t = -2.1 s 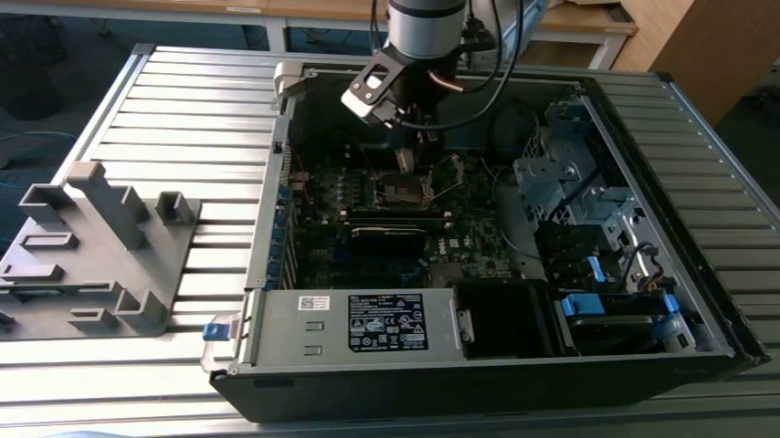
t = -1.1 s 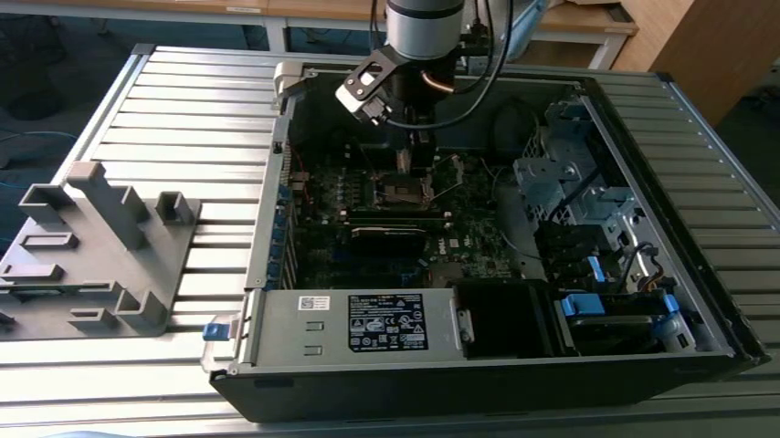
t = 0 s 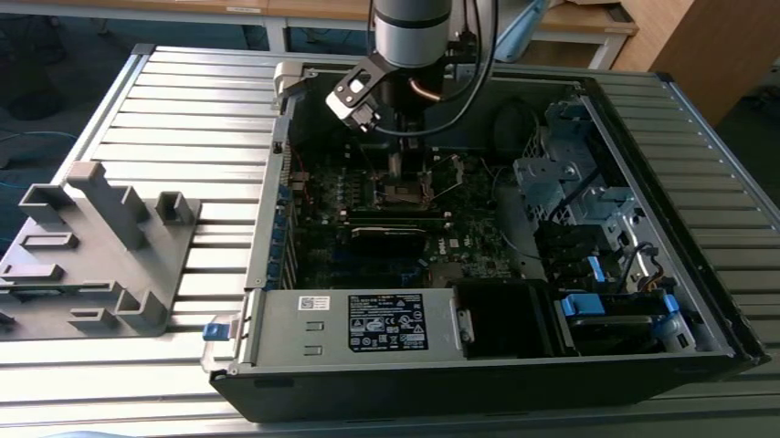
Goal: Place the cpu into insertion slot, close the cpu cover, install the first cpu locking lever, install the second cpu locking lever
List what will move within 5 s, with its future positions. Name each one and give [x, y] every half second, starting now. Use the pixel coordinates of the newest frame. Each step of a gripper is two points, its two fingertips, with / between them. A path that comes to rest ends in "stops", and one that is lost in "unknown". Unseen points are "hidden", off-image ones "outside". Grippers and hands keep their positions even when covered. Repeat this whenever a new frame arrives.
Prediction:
square cpu chip: [408, 165] [406, 170] [406, 170] [406, 171] [405, 172] [404, 175] [404, 178] [403, 180] stops
gripper: [411, 178]/[409, 155] [410, 182]/[407, 160] [409, 183]/[406, 161] [409, 183]/[406, 161] [408, 185]/[406, 163] [408, 186]/[405, 164] [407, 188]/[404, 166] stops

